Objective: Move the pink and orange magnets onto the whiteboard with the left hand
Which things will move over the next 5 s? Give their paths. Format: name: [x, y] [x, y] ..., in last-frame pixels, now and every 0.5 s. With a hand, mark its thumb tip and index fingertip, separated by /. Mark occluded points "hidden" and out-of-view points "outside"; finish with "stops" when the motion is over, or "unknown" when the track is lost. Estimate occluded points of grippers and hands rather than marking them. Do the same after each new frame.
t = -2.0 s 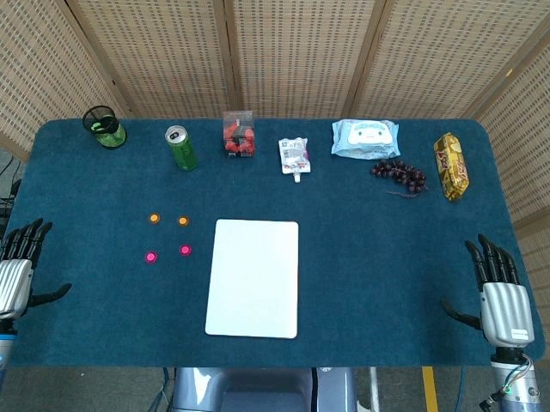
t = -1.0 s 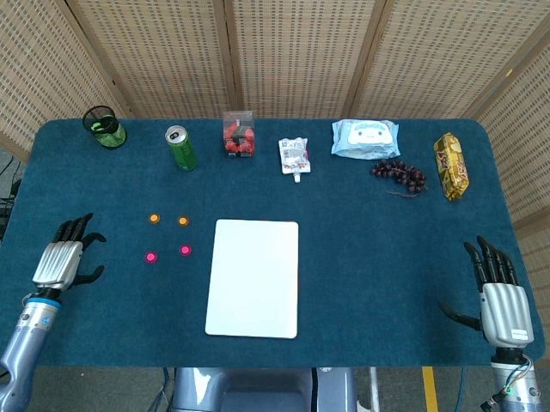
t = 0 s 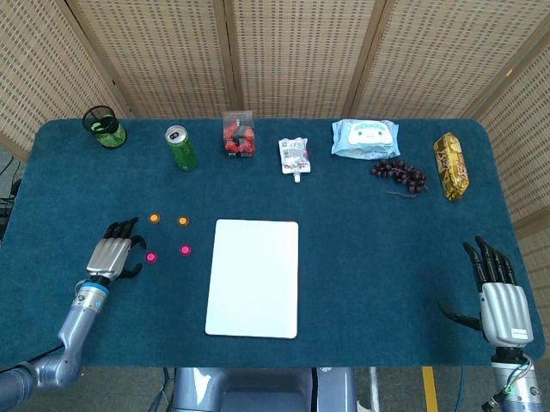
pink round magnet: [151, 257] [152, 257] [158, 254] [186, 242] [228, 231] [238, 232] stops
left robot hand: [141, 264]/[145, 248] [147, 263]/[151, 250] [154, 260]/[157, 247] [183, 248]/[186, 235] [224, 237]/[229, 224] [232, 239]/[239, 220] [226, 241]/[238, 209] [194, 253]/[206, 224] [183, 256]/[191, 237] [183, 255]/[188, 241] [184, 254]/[189, 241]

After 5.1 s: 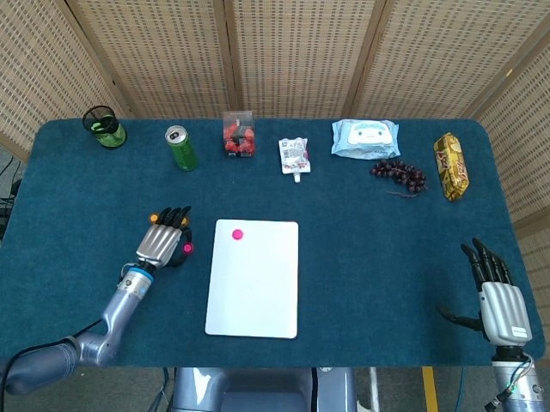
pink round magnet: [188, 248] [215, 242] [253, 236] [260, 235] stops
orange round magnet: [183, 221] [183, 221] [183, 221] [183, 221] [183, 221] [183, 221] [183, 221] [183, 221] [183, 221] [183, 223] [195, 228]
left robot hand: [185, 254]/[189, 241] [212, 249]/[216, 235] [252, 244]/[255, 230] [258, 242]/[261, 229] [262, 242]/[270, 216] [224, 235]/[232, 207] [184, 228]/[190, 204] [175, 229]/[179, 209] [179, 230]/[182, 213] [182, 230]/[182, 217] [193, 234]/[196, 221]

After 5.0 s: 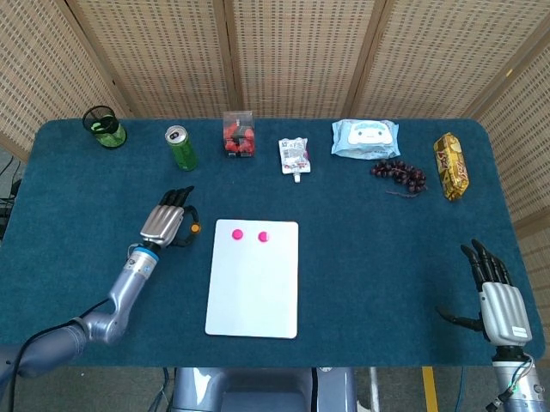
orange round magnet: [195, 228] [210, 247] [222, 254] [229, 255] stops
orange round magnet: hidden [154, 218] [154, 218] [154, 218] hidden [154, 218] [154, 218] [154, 218] [154, 219] [155, 219] [181, 227]
left robot hand: [193, 234]/[196, 221] [208, 254]/[213, 240] [219, 262]/[228, 235] [216, 259]/[228, 219] [171, 233]/[175, 213] [150, 226]/[151, 211] [150, 226]/[151, 210] [152, 226]/[153, 211] [154, 226]/[154, 213] [155, 225]/[155, 213] [181, 234]/[182, 221]

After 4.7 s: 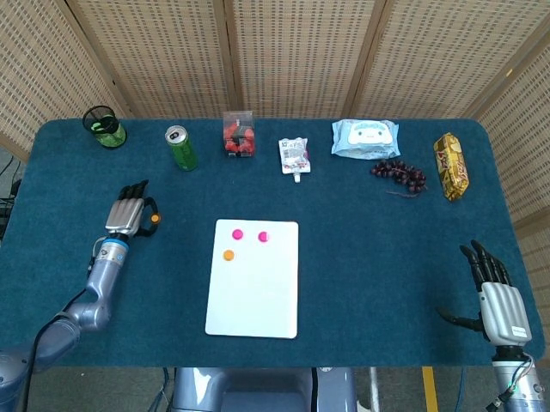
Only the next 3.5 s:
orange round magnet: [156, 219] [198, 233] [234, 247] [248, 256] [252, 257] [254, 258] stops
left robot hand: [156, 225]/[156, 213] [198, 240]/[200, 227] [233, 255]/[237, 240] [247, 264]/[251, 250] [250, 264]/[254, 251] [253, 265]/[256, 252] [254, 265]/[259, 248] [253, 265]/[262, 243]

